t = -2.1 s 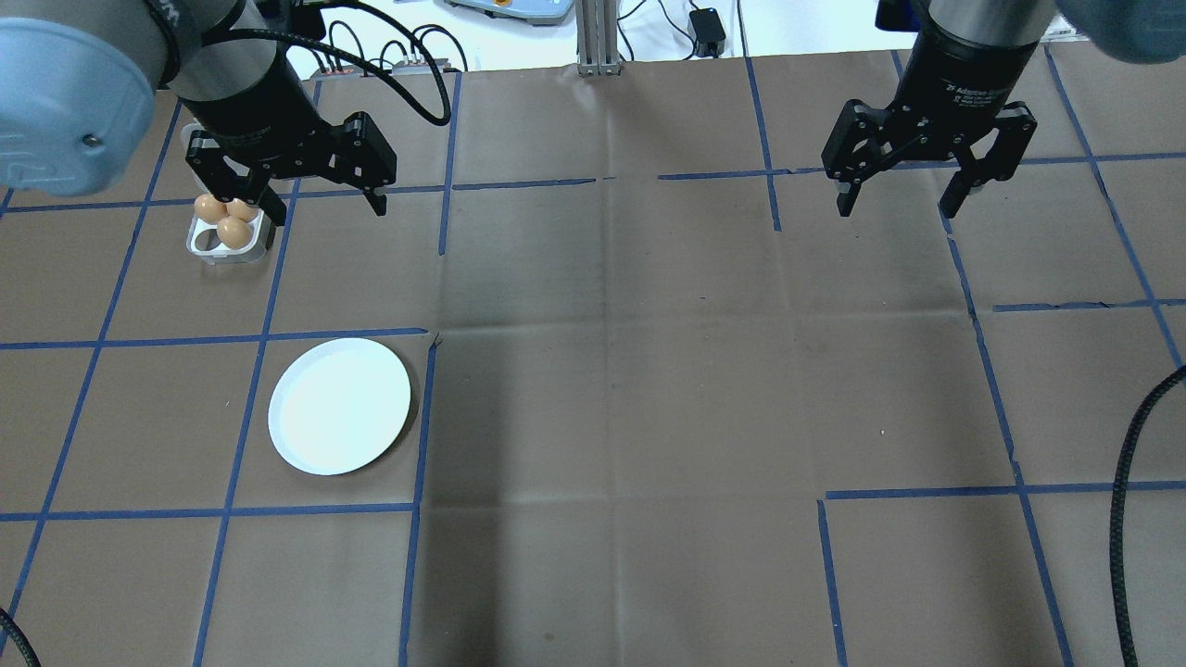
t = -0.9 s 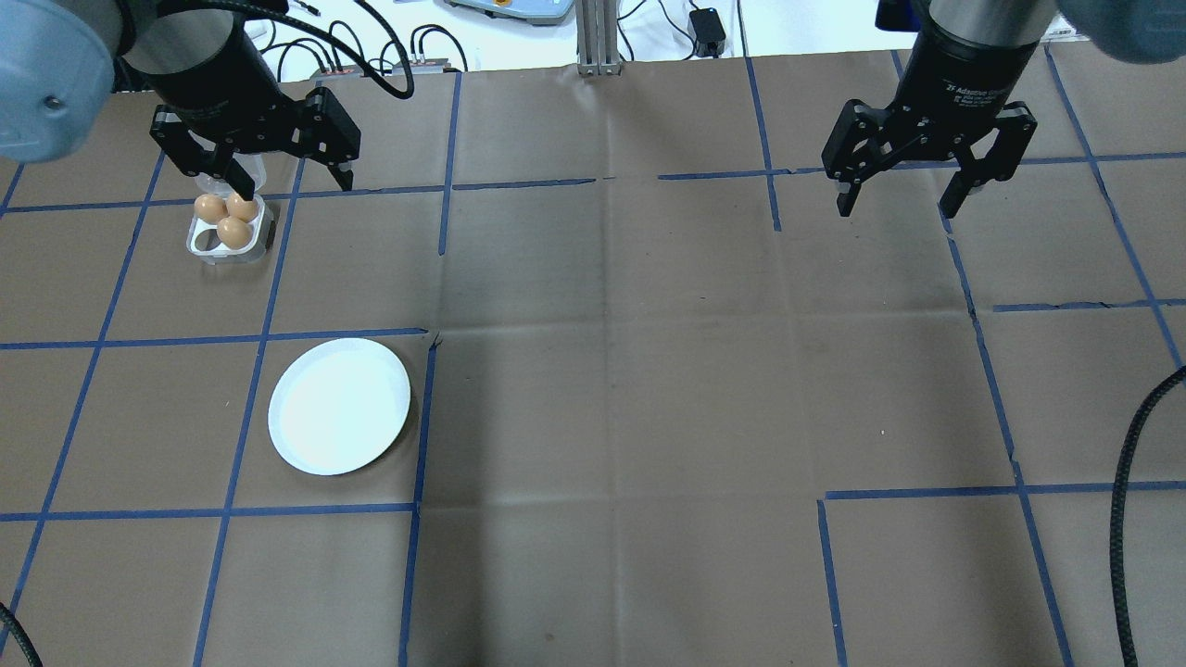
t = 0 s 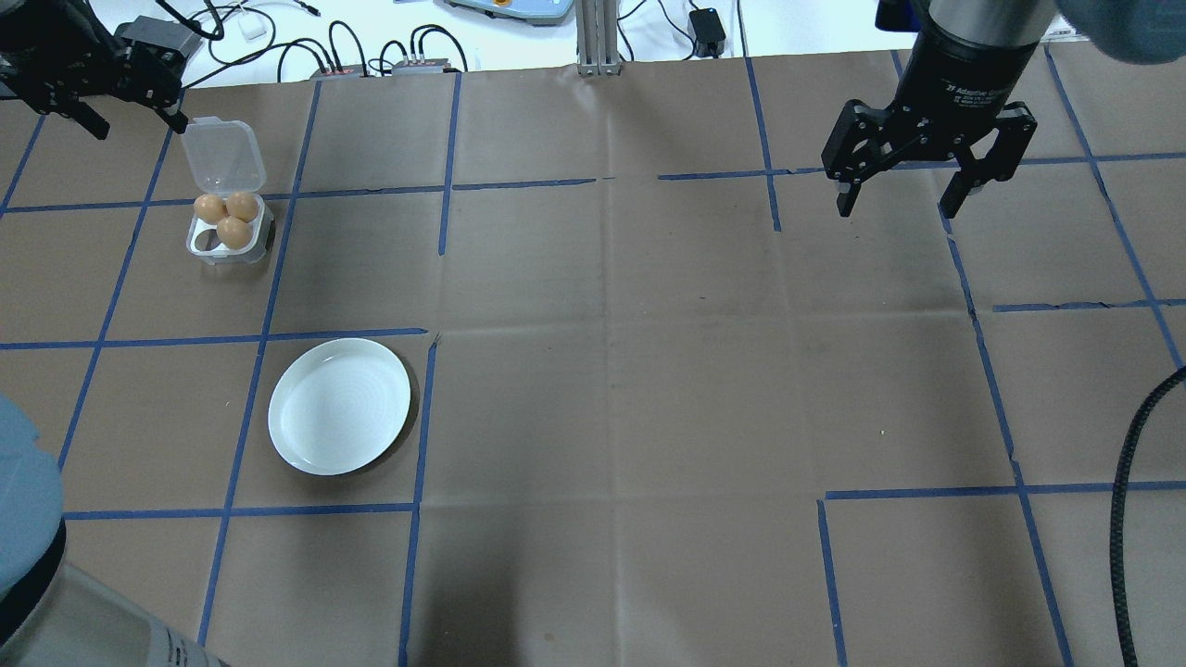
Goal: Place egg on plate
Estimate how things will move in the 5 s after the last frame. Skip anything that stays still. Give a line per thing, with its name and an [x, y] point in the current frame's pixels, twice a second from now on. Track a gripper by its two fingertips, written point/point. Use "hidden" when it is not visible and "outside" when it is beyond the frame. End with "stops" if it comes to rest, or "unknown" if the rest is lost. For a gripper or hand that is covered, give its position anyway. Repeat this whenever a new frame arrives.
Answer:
brown egg: [234, 232] [234, 232] [234, 232] [234, 232] [234, 232] [233, 232] [230, 230] [213, 226] [199, 248] [249, 343] [290, 392]
robot's left gripper: [109, 133]/[183, 129] [125, 153]/[190, 152] [173, 204]/[234, 205] [193, 233]/[251, 236] [204, 236]/[249, 239] [216, 238]/[244, 239] [229, 238]/[239, 238] [211, 226]/[222, 227] [185, 241]/[197, 241] [246, 354]/[258, 352] [296, 403]/[307, 401]

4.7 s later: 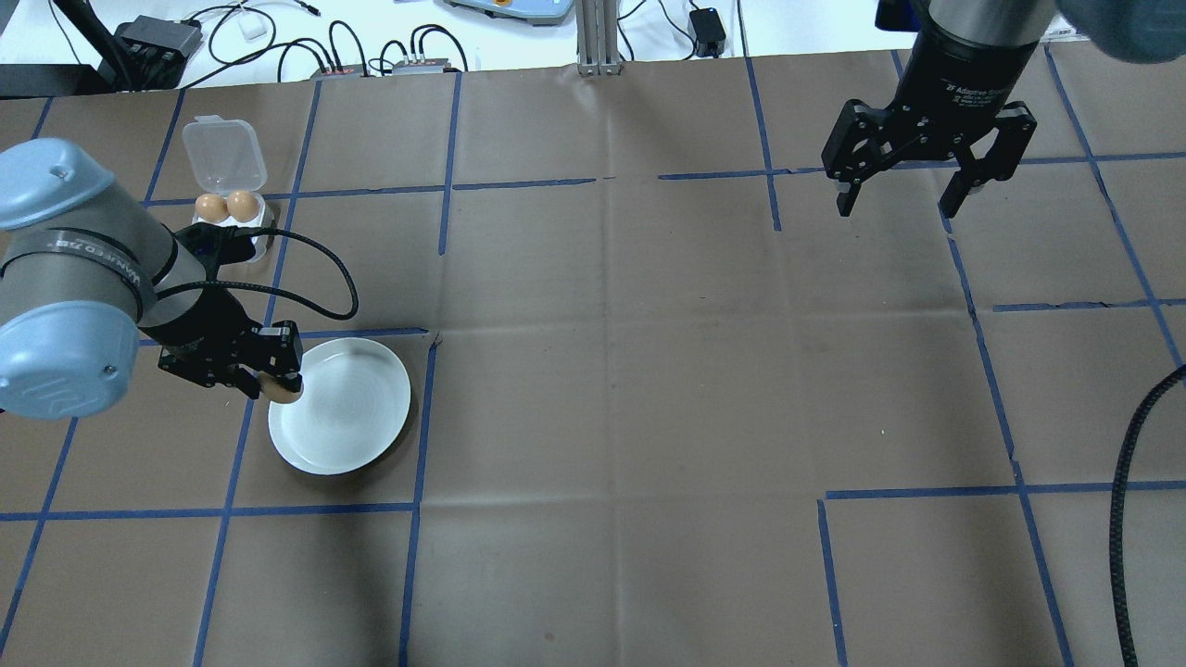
brown egg: [280, 387] [298, 395] [324, 391] [329, 366] [333, 358] stops
robot's left gripper: [271, 389]/[283, 387] [309, 401]/[320, 399] [287, 397]/[351, 387] [271, 375]/[339, 365] [205, 298]/[284, 287] [175, 216]/[251, 216] [135, 159]/[198, 173] [141, 146]/[173, 185] [146, 170]/[161, 215] [177, 183]/[190, 226] [196, 190]/[209, 232]

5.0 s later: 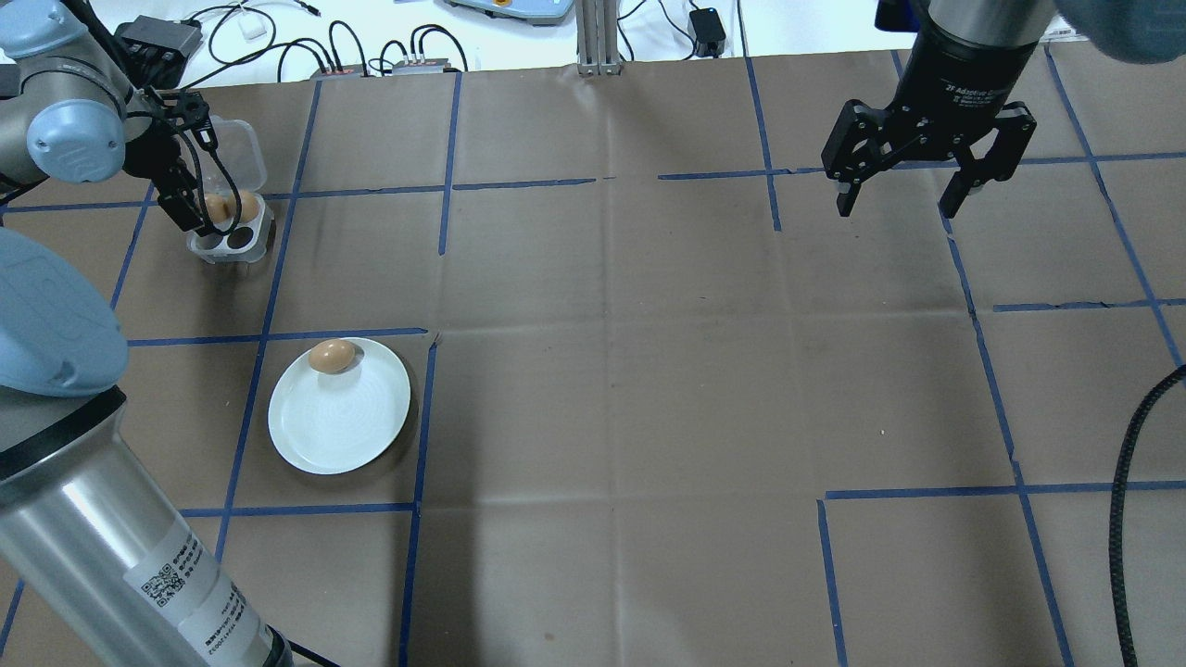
brown egg: [211, 208] [211, 208] [211, 207] [211, 206] hidden [199, 227] [286, 321] [331, 385] [333, 395] [321, 387] [319, 385]
robot's left gripper: [196, 190]/[209, 232] [203, 197]/[214, 230] [213, 199]/[221, 222] [206, 192]/[215, 213] [174, 174]/[184, 198] [195, 223]/[219, 238] [287, 324]/[316, 326] [320, 393]/[359, 394] [303, 386]/[370, 385] [274, 334]/[345, 330] [226, 263]/[304, 256]

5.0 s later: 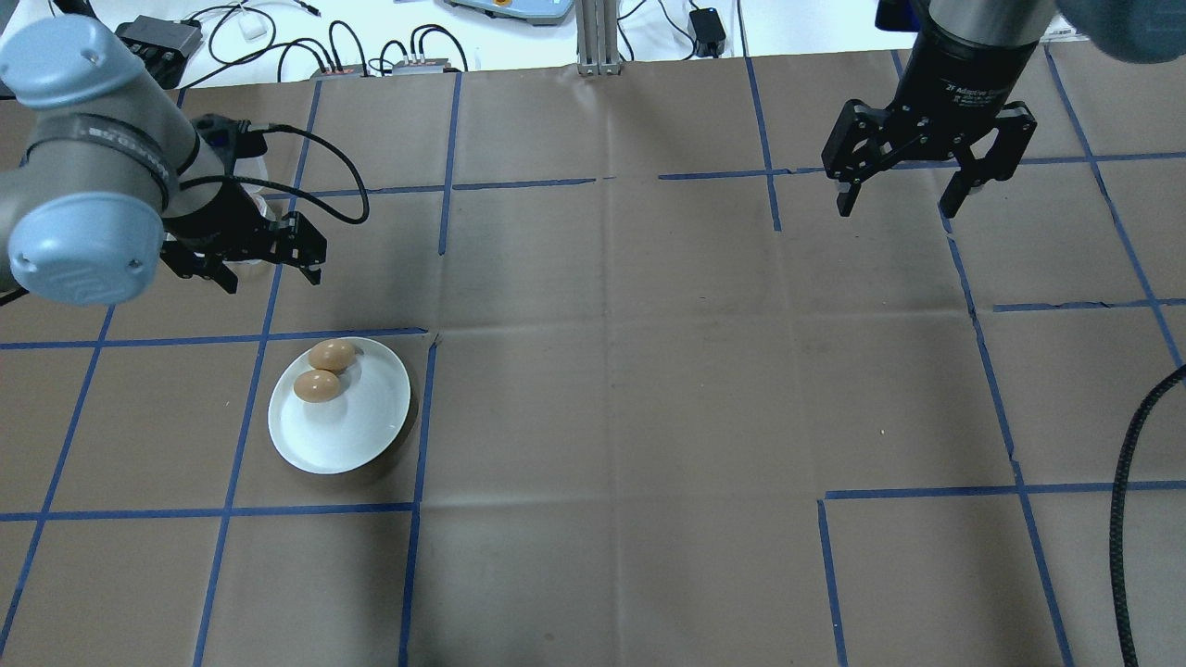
brown egg: hidden [243, 206] [243, 206] [243, 206] [243, 206] [243, 206] [241, 208] [237, 205] [220, 202] [224, 226] [326, 361]
robot's left gripper: [226, 263]/[304, 256] [180, 200]/[254, 193] [168, 171]/[234, 168] [199, 195]/[258, 193] [216, 210]/[262, 209] [224, 213]/[260, 212] [236, 216]/[252, 215] [229, 210]/[244, 209] [200, 199]/[216, 198] [246, 272]/[264, 270] [318, 365]/[336, 362]

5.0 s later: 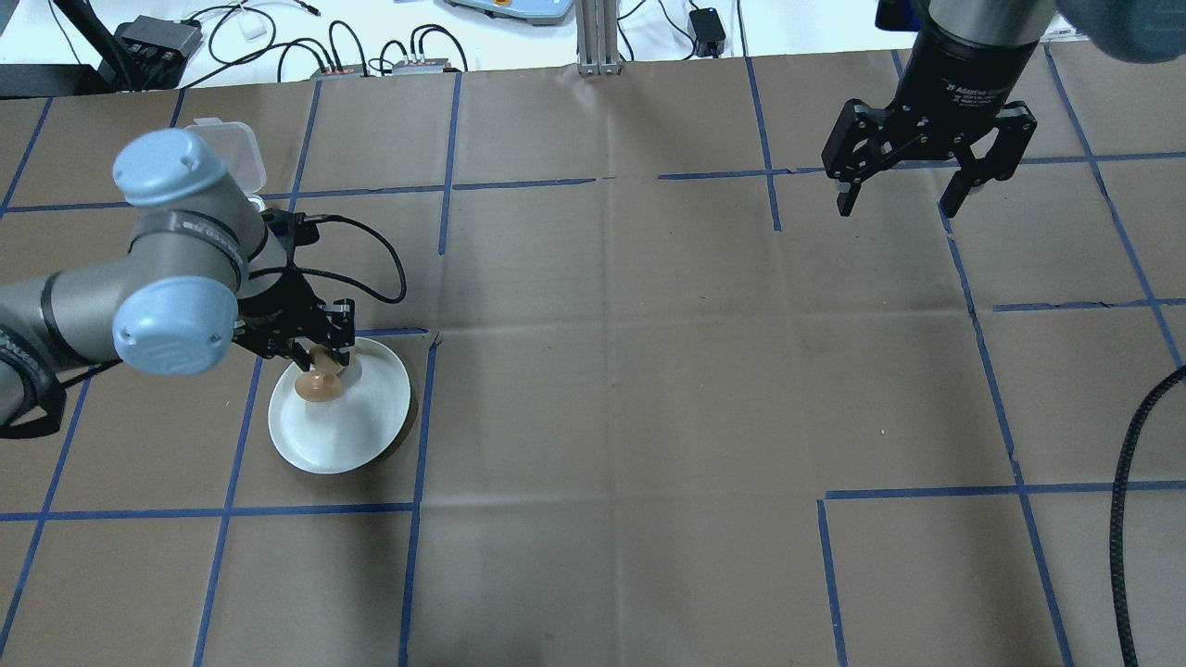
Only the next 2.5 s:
brown egg: [319, 385] [312, 390] [299, 391] stops
brown egg: [326, 361] [349, 377] [358, 379] [368, 378] [380, 375] [385, 372]
robot's left gripper: [318, 365]/[336, 362] [309, 383]/[377, 374] [293, 352]/[364, 345] [257, 281]/[343, 271] [267, 256]/[363, 248] [273, 266]/[369, 258]

